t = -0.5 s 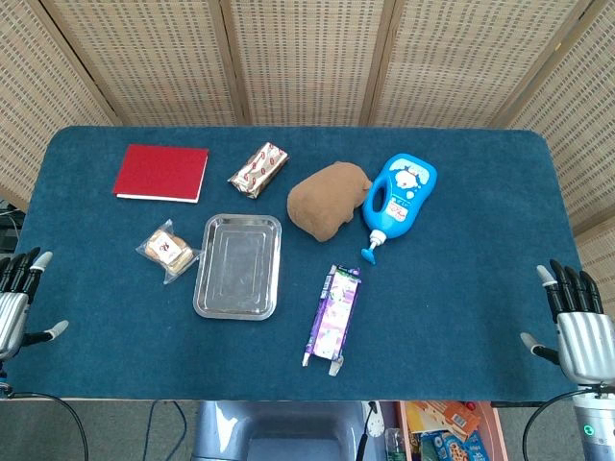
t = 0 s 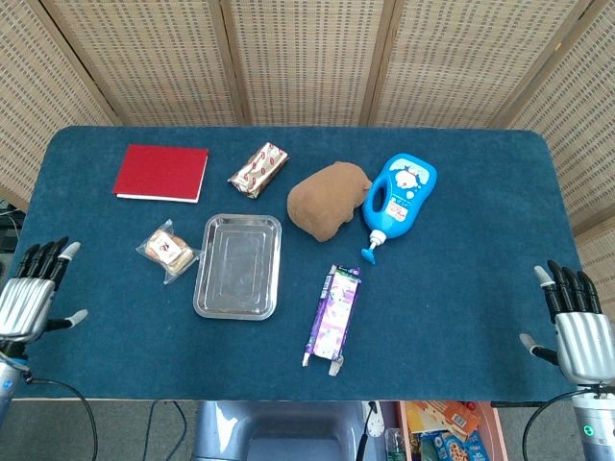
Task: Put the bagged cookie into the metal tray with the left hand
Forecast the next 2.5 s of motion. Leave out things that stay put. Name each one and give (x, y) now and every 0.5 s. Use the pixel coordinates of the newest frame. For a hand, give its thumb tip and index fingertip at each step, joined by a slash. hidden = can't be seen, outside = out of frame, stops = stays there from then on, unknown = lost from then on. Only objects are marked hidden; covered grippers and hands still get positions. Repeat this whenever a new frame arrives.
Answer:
bagged cookie in clear plastic: (168, 251) (168, 251) (172, 250) (204, 253) (234, 272) (234, 272)
left robot hand: (86, 312)/(78, 244) (149, 273)/(174, 216) (159, 260)/(176, 227) (186, 264)/(209, 226) (219, 281)/(249, 227) (116, 283)/(113, 211)

